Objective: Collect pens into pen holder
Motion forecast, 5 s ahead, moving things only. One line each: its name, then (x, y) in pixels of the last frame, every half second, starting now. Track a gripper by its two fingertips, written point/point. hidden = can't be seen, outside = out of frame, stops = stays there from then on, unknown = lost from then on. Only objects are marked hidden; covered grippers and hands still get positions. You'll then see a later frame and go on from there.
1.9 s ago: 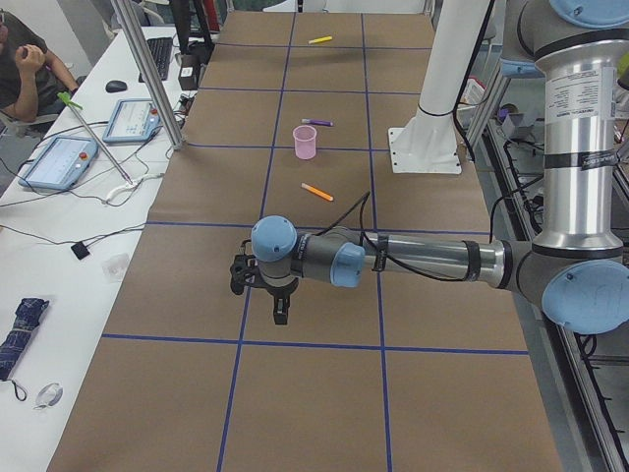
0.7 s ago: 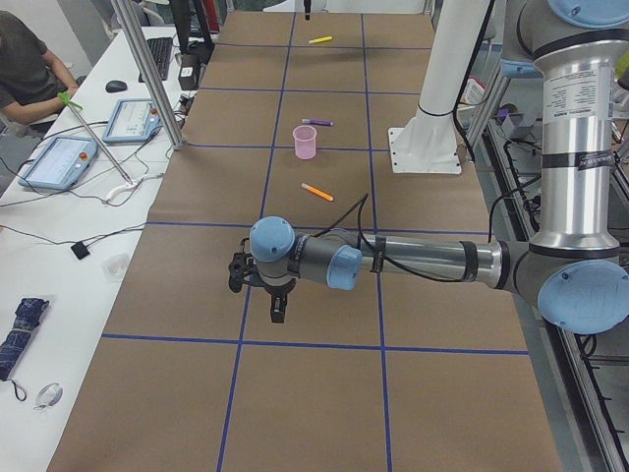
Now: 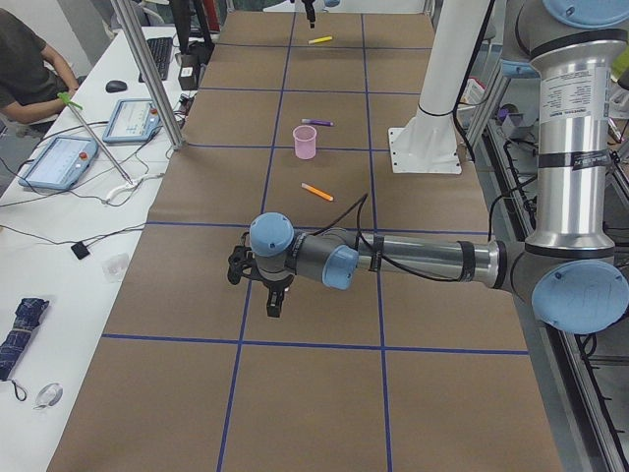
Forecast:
yellow pen: (320, 40) (320, 40) (320, 40) (320, 40) (320, 40) (318, 40) (306, 38) (297, 49) (292, 75) (289, 98) (294, 110)
robot's left gripper: (277, 310)/(283, 278) (276, 309)/(283, 277) (276, 308)/(283, 276) (276, 308)/(283, 276) (276, 307)/(283, 275) (276, 307)/(283, 275) (272, 292)/(281, 261) (266, 278)/(277, 248) (261, 262)/(273, 234) (259, 259)/(274, 231) (259, 258)/(273, 230)
robot's right gripper: (313, 29)/(310, 21) (317, 36)/(314, 28) (320, 40)/(317, 32) (319, 45)/(315, 37) (318, 45)/(316, 41) (317, 44)/(316, 43) (306, 41)/(306, 40) (288, 48)/(288, 46) (282, 78)/(283, 77) (281, 97)/(283, 96) (288, 108)/(290, 107)

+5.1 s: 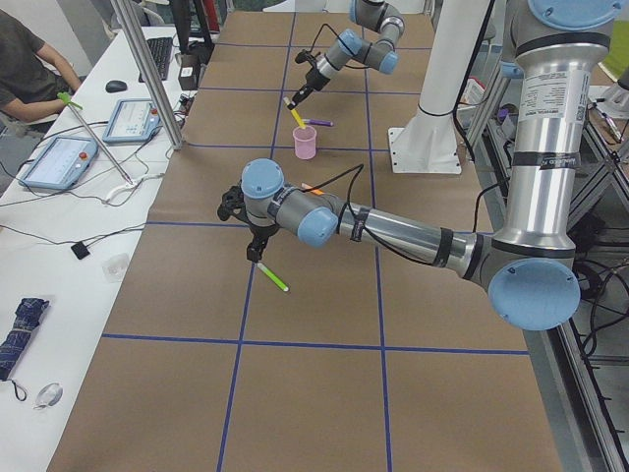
yellow pen: (295, 113) (302, 129) (307, 141) stops
green pen: (273, 277) (273, 277) (273, 277) (273, 277) (273, 277) (274, 278) (272, 274) (280, 209) (286, 158) (291, 137) (295, 124)
robot's left gripper: (258, 257)/(272, 230) (257, 255)/(271, 230) (264, 256)/(278, 235) (266, 262)/(282, 248) (261, 277)/(277, 265) (261, 280)/(274, 269) (265, 272)/(269, 269) (261, 214)/(265, 211) (288, 140)/(291, 138) (290, 115)/(293, 113) (289, 116)/(292, 115)
robot's right gripper: (289, 109)/(291, 108) (289, 112)/(293, 109) (293, 96)/(301, 93) (287, 74)/(295, 70) (291, 69)/(298, 63) stops

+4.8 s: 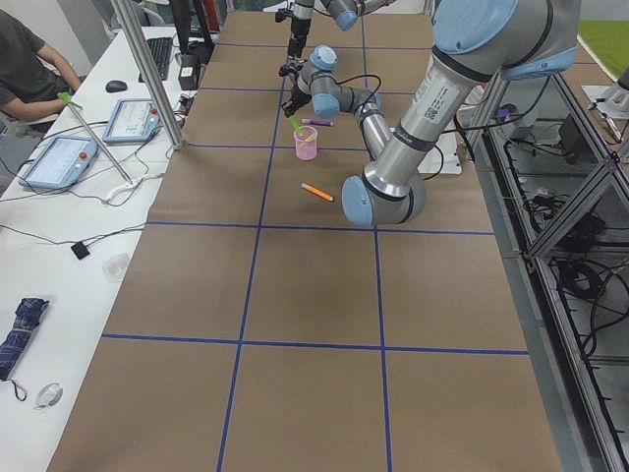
green pen: (294, 122) (298, 128) (302, 135) (304, 137) (304, 138) (304, 139) hidden hidden hidden hidden hidden
robot's left gripper: (287, 116)/(290, 114) (292, 117)/(295, 116) (292, 120)/(297, 117) (287, 121)/(300, 114) (279, 136)/(289, 126) (279, 150)/(289, 138) (279, 159)/(288, 146) stops
robot's right gripper: (291, 65)/(298, 59) (291, 66)/(298, 59) (291, 66)/(298, 59) (293, 71)/(300, 64) (304, 90)/(310, 82) (308, 112)/(314, 103) (308, 120)/(313, 111) (310, 121)/(313, 112) (313, 123)/(316, 114) stops

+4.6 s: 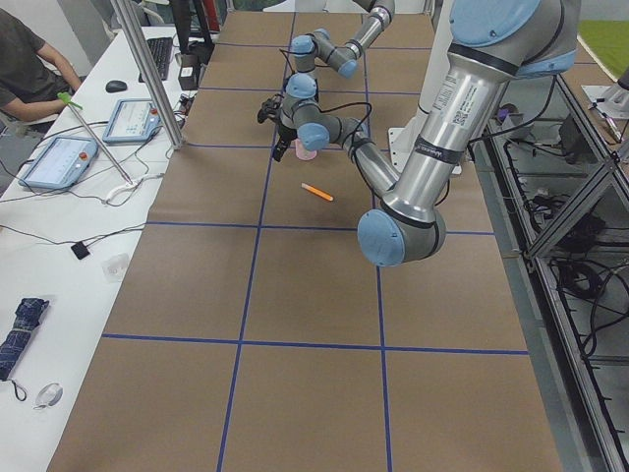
robot's right gripper: (313, 124)/(316, 116) (313, 124)/(317, 117) (314, 125)/(317, 119) (315, 124)/(316, 122) (310, 117)/(312, 115) (302, 110)/(303, 109) (294, 111)/(296, 110) (296, 119)/(297, 117) (299, 123)/(300, 121) stops

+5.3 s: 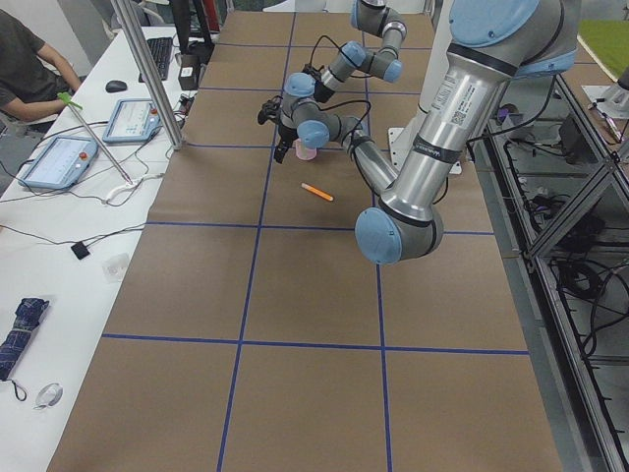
orange pen: (317, 192) (317, 192) (317, 192) (317, 192) (317, 192) (317, 192) (317, 192) (317, 193) (315, 185) (309, 159) (303, 134)
robot's left gripper: (279, 162)/(289, 147) (287, 169)/(295, 154) (298, 178)/(306, 165) (303, 188)/(313, 176) (304, 190)/(313, 180) (305, 191)/(313, 183) (306, 193)/(313, 184) (307, 193)/(313, 186) (310, 191)/(312, 188) (302, 166)/(304, 163) (293, 129)/(295, 126)
robot's right gripper: (296, 124)/(299, 117) (296, 111)/(300, 103) (290, 96)/(295, 89) (289, 88)/(293, 80) (288, 86)/(292, 78) (288, 86)/(291, 78) (287, 86)/(291, 78) (287, 86)/(291, 78) (286, 85)/(290, 77) (284, 82)/(288, 75) (283, 80)/(287, 73)

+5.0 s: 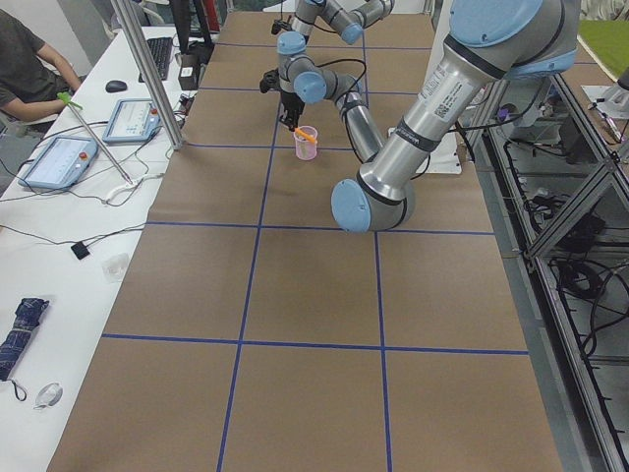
orange pen: (303, 134) (300, 130) (297, 126) (294, 121) (297, 122) (300, 123) (301, 128) stops
robot's left gripper: (293, 131)/(295, 128) (291, 108)/(293, 105) (286, 110)/(288, 107) (286, 118)/(288, 115) (287, 119)/(289, 116) (291, 120)/(293, 117) (294, 127)/(295, 123) (292, 131)/(299, 118) (287, 135)/(297, 117) (274, 191)/(288, 172) (278, 273)/(295, 250)
robot's right gripper: (283, 80)/(287, 73) (282, 79)/(287, 72) (282, 79)/(287, 72) (282, 80)/(287, 72) (282, 80)/(287, 72) (282, 80)/(287, 73) (282, 80)/(287, 73) (282, 80)/(287, 73) (283, 76)/(288, 68) (288, 52)/(290, 43) (300, 22)/(299, 15)

